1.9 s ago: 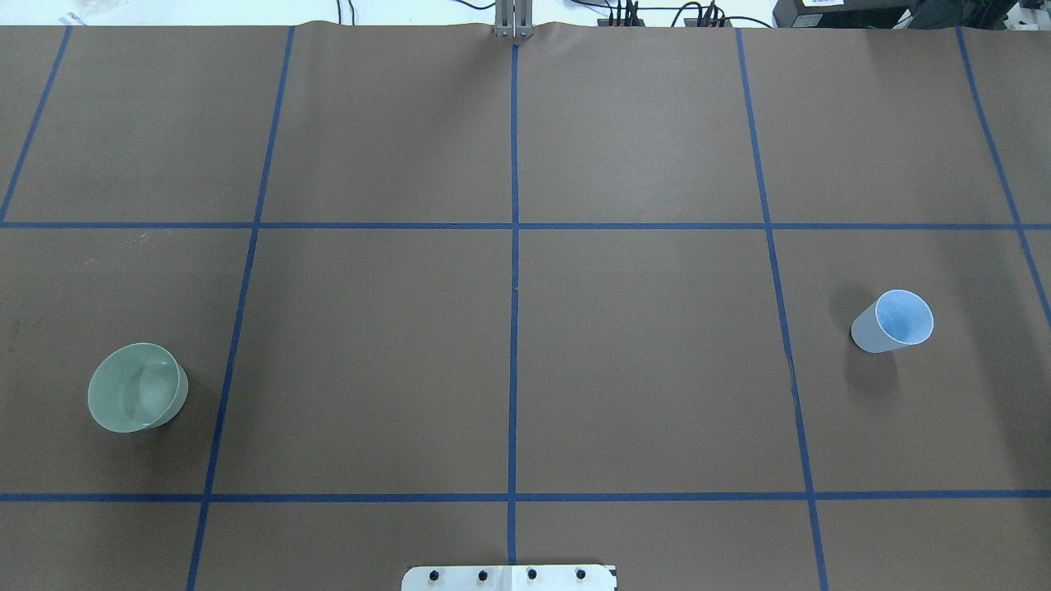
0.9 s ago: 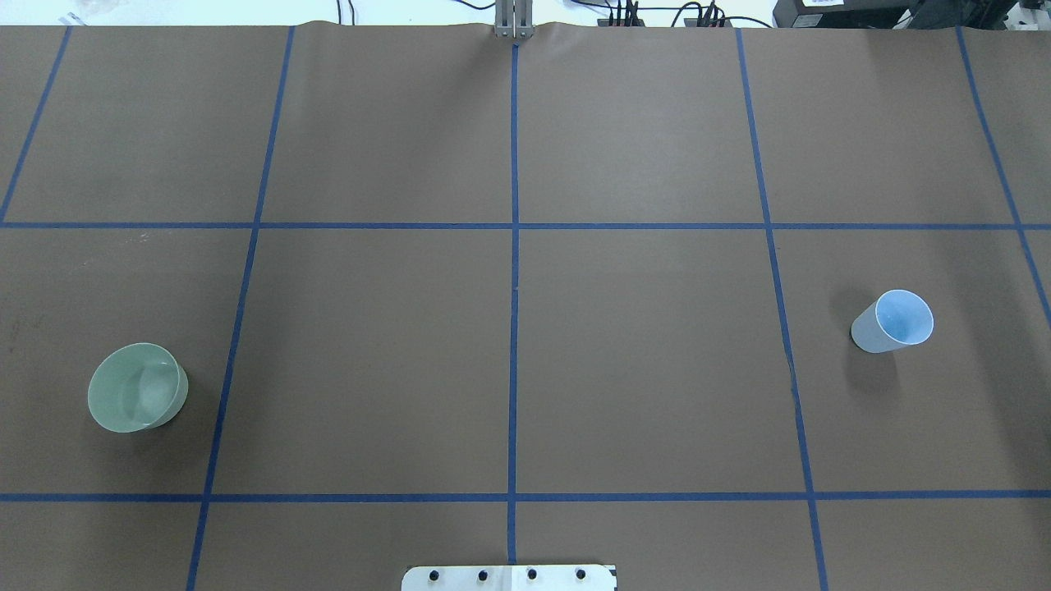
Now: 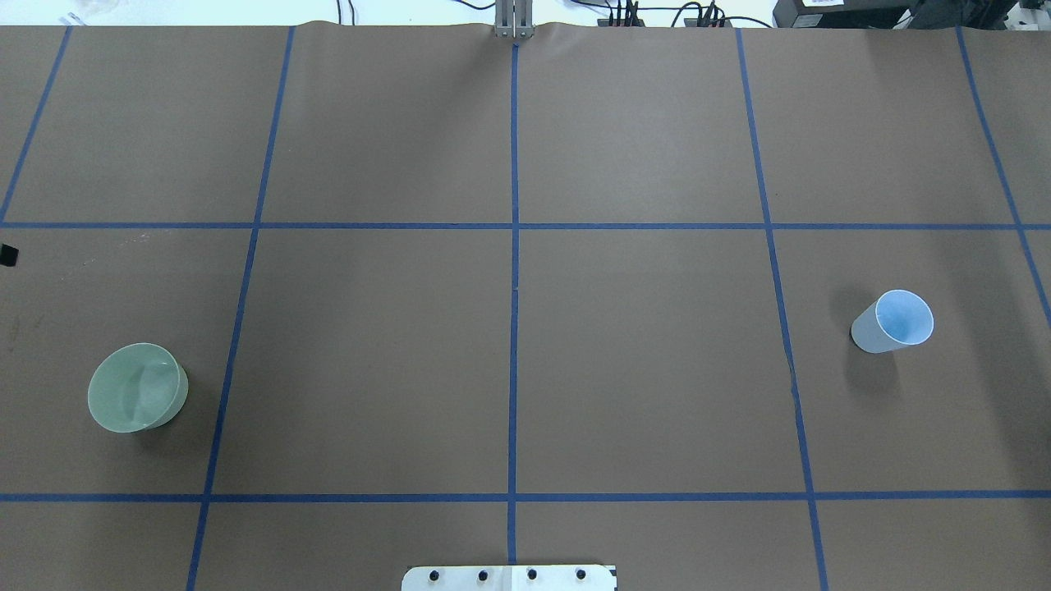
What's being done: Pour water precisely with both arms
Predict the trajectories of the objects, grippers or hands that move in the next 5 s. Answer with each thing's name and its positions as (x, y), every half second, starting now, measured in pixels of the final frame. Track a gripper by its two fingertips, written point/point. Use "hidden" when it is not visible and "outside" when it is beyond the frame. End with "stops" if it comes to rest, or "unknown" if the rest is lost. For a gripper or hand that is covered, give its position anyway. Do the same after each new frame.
pale green bowl: (138, 387) (138, 387) (138, 387) (138, 387) (142, 391) (152, 373) (265, 302) (379, 264) (436, 266) (492, 268) (517, 269)
robot's left gripper: outside/(10, 258) (33, 346)/(95, 344) (52, 377)/(113, 378) (66, 390)/(121, 391) (103, 396)/(112, 396) (105, 386)/(107, 386) (211, 299)/(213, 299) (385, 272)/(388, 271) (475, 276)/(477, 275) (480, 283)/(483, 282) (458, 254)/(497, 236)

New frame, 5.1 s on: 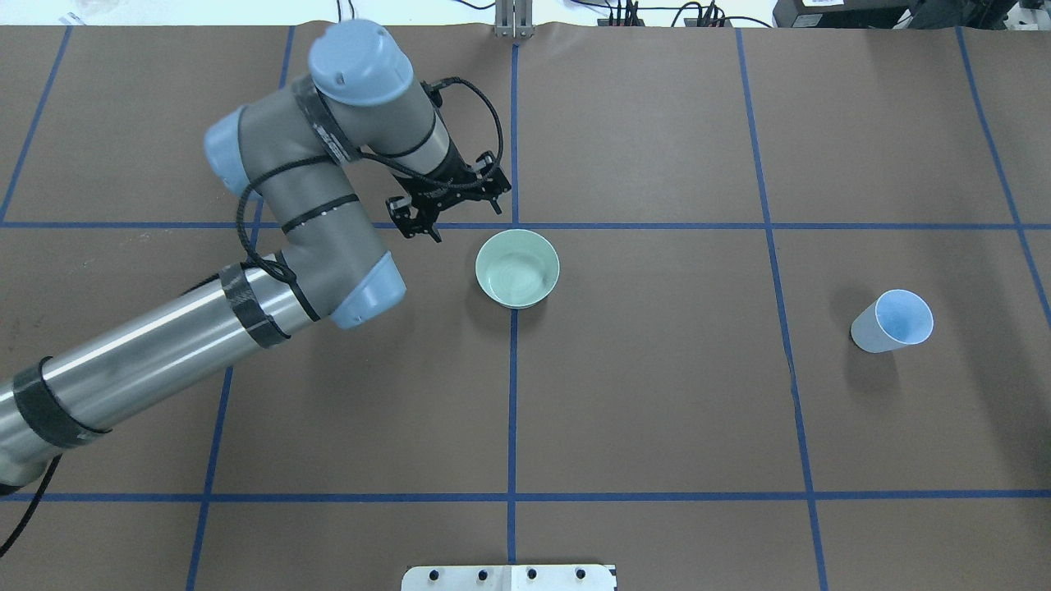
robot's left gripper: (441, 234)/(493, 210) (329, 192)/(394, 164) (260, 203)/(327, 176) (241, 212)/(308, 185) (215, 217)/(283, 196) (152, 222)/(222, 216) stops
robot's right gripper: outside outside outside outside (982, 293)/outside (917, 329)/(1000, 340) (879, 357)/(955, 365) (877, 366)/(946, 371) (878, 364)/(945, 367) (867, 367)/(934, 367) (866, 353)/(933, 352)

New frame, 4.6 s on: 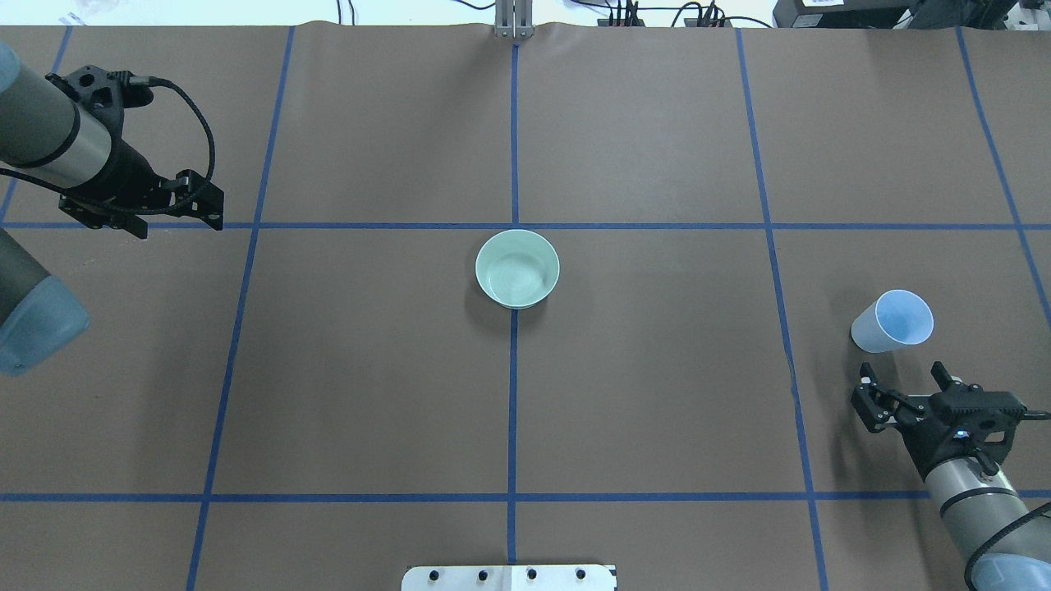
light blue cup: (893, 322) (895, 319) (897, 316) (898, 315) (900, 314) (885, 298) (845, 256) (800, 210) (747, 180) (652, 225) (608, 248)
robot's left gripper: (148, 230)/(218, 223) (151, 229)/(220, 222) (152, 230)/(221, 222) (151, 230)/(220, 223) (152, 231)/(221, 223) (154, 230)/(223, 223) (158, 228)/(227, 220) (160, 227)/(229, 218) (165, 224)/(233, 215) (157, 212)/(226, 208) (113, 184)/(183, 187)
robot's right gripper: (866, 367)/(933, 366) (867, 350)/(934, 349) (866, 337)/(931, 336) (856, 328)/(921, 326) (862, 317)/(928, 316) (844, 297)/(903, 298) (854, 265)/(902, 263) (805, 218)/(851, 210) (704, 190)/(749, 176) (618, 245)/(657, 222) (557, 286)/(596, 258)

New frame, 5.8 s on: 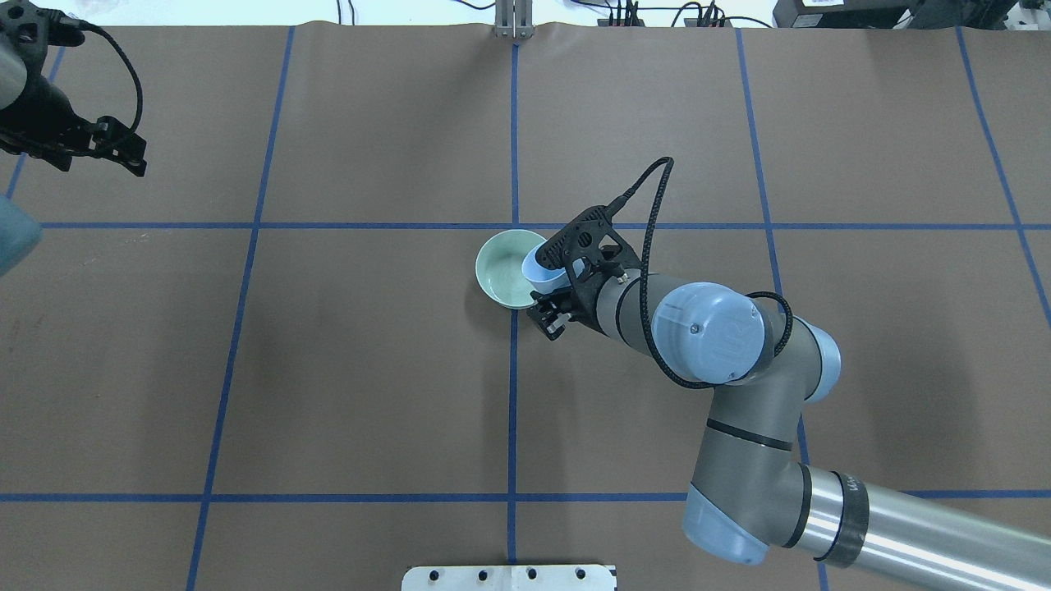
light blue cup: (550, 271) (553, 276) (556, 282) (559, 286) (559, 285) (557, 284) (554, 275) (550, 254) (547, 233) (642, 224) (795, 222)
robot's right gripper: (537, 297)/(574, 266) (554, 301)/(588, 269) (549, 303)/(582, 271) (548, 307)/(580, 273) (549, 307)/(579, 272) (543, 305)/(572, 269) (547, 307)/(576, 270) (521, 295)/(552, 260) (520, 265)/(555, 235) (558, 210)/(599, 186) (696, 199)/(738, 180)

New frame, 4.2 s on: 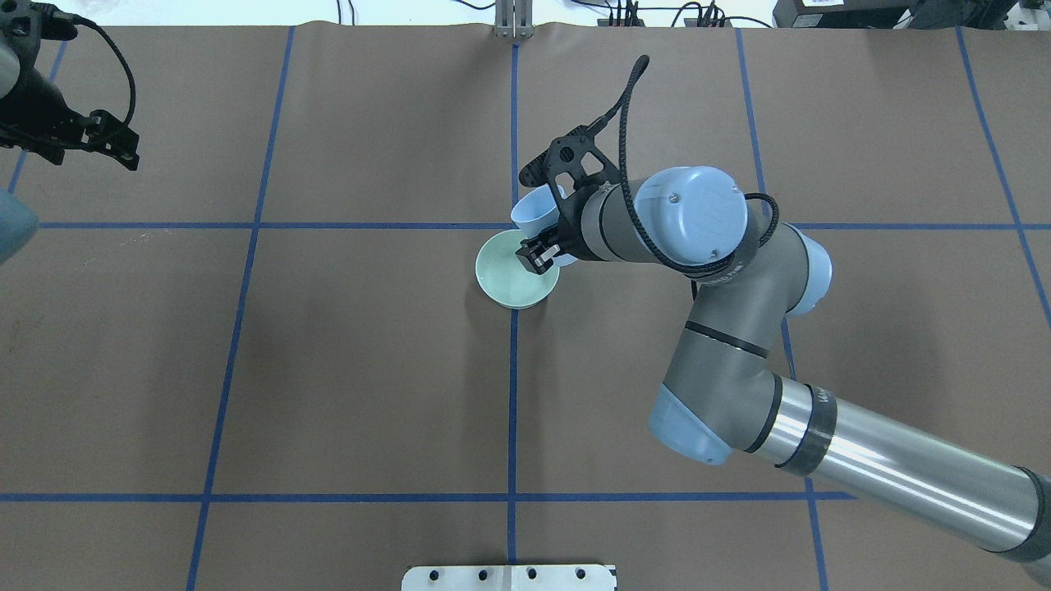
light blue cup: (545, 225) (698, 223) (851, 221) (975, 228) (1035, 256) (1025, 287) (1003, 316) (984, 332) (974, 341) (965, 347) (965, 348)
robot's left gripper: (61, 158)/(131, 164) (64, 156)/(135, 161) (67, 158)/(137, 161) (72, 161)/(143, 160) (88, 167)/(158, 164) stops
robot's right gripper: (529, 245)/(566, 216) (596, 198)/(637, 177) (770, 206)/(813, 189) (951, 240)/(998, 228) (999, 263)/(1045, 252) (984, 292)/(1024, 279) (954, 324)/(990, 304) (935, 343)/(968, 321) (928, 354)/(960, 331) (922, 359)/(953, 336) (921, 359)/(952, 336)

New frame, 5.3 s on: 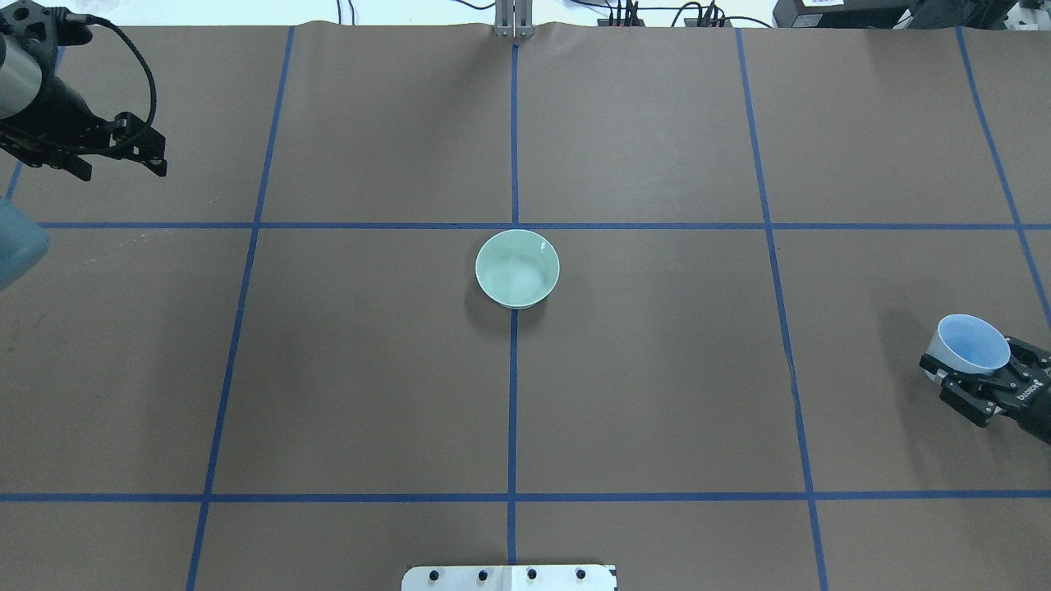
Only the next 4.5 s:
light blue cup: (966, 348) (967, 347) (955, 352) (946, 356) stops
robot's left gripper: (90, 173)/(161, 170) (91, 173)/(161, 170) (91, 173)/(161, 170) (91, 174)/(161, 171) (92, 174)/(162, 171) (93, 173)/(163, 170) (96, 170)/(166, 167) (160, 165)/(229, 158) (337, 230)/(403, 214) (435, 277)/(497, 262)
robot's right gripper: (922, 358)/(953, 335) (924, 356)/(954, 334) (924, 361)/(961, 333) (927, 362)/(967, 331) (942, 363)/(982, 329) (973, 339)/(1014, 302) (998, 201)/(1043, 169) (1034, 122)/outside outside outside

